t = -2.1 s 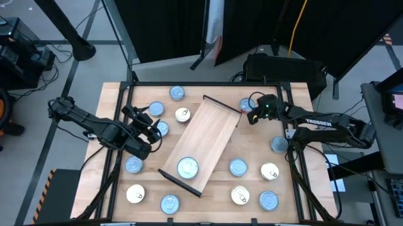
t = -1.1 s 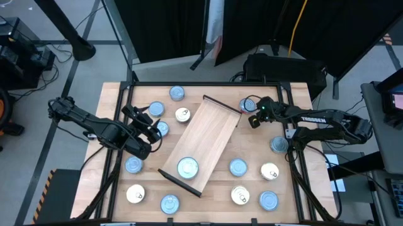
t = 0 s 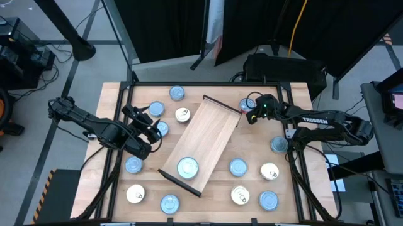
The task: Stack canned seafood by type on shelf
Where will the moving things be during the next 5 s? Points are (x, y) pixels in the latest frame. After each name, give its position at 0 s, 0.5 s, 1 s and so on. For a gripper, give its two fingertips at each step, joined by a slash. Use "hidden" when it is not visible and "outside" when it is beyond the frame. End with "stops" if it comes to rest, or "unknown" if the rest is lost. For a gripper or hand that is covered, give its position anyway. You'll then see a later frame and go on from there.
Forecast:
red-labelled seafood can: (247, 105) (246, 105) (249, 110) (246, 110) (246, 110) (248, 110) (251, 111) (253, 116) (254, 122) (246, 129) (221, 143)
robot's right gripper: (252, 109)/(252, 109) (253, 111)/(253, 111) (256, 117)/(256, 117) (247, 121)/(248, 120) (245, 109)/(251, 97) (247, 112)/(249, 100) (250, 115)/(252, 105) (256, 117)/(257, 113) (254, 125)/(255, 121) (241, 127)/(241, 123) (217, 143)/(215, 138)

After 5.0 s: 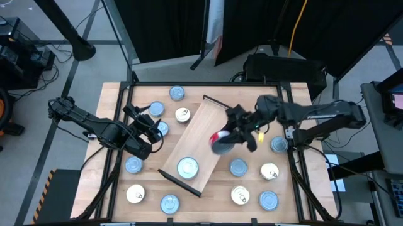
red-labelled seafood can: (221, 143) (200, 151) (190, 159) (186, 165) (188, 166) (186, 165) (187, 167) stops
robot's right gripper: (217, 143)/(215, 138) (197, 149)/(195, 145) (186, 157)/(185, 153) (182, 163)/(181, 159) (183, 164)/(182, 160) (184, 167)/(183, 157) (187, 171)/(185, 161) (189, 171)/(186, 159) (190, 170)/(187, 155) (188, 168)/(184, 151) (206, 160)/(203, 145)

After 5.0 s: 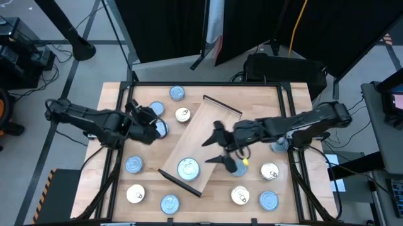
robot's left gripper: (152, 110)/(157, 117) (155, 118)/(155, 118) (152, 123)/(152, 123) (154, 124)/(154, 124) (155, 128)/(155, 128) (156, 132)/(156, 132) (156, 133)/(156, 133) (157, 133)/(157, 133) (155, 134)/(155, 134) stops
robot's right gripper: (206, 160)/(203, 145) (226, 145)/(226, 135) (225, 146)/(225, 138) stops

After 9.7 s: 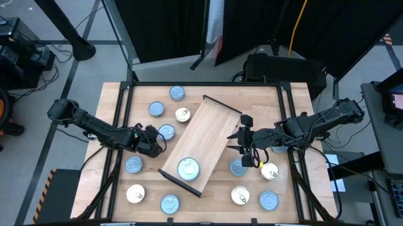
blue-labelled seafood can: (166, 132) (166, 132) (166, 132) (166, 133) (166, 136) (166, 138) (166, 138) (166, 139) (164, 141) stops
robot's left gripper: (157, 137)/(157, 137) (160, 137)/(160, 137) (160, 135)/(160, 135) (161, 138)/(161, 138) (161, 141)/(161, 141) (161, 142)/(161, 142) (160, 142)/(160, 142) (160, 144)/(160, 144) (159, 147)/(159, 147) stops

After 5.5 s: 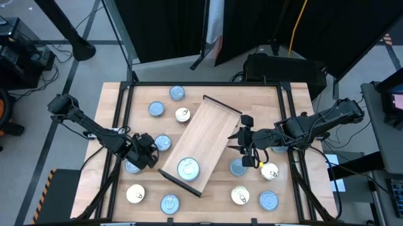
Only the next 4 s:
blue-labelled seafood can: (162, 143) (162, 142) (162, 142) (162, 142) (162, 143) (158, 147) stops
robot's left gripper: (156, 149)/(156, 149) (157, 148)/(157, 148) (156, 146)/(156, 146) (156, 147)/(156, 147) (155, 149)/(155, 149) (152, 149)/(152, 149) (147, 144)/(148, 146) (148, 148)/(156, 156) (147, 147)/(156, 155)

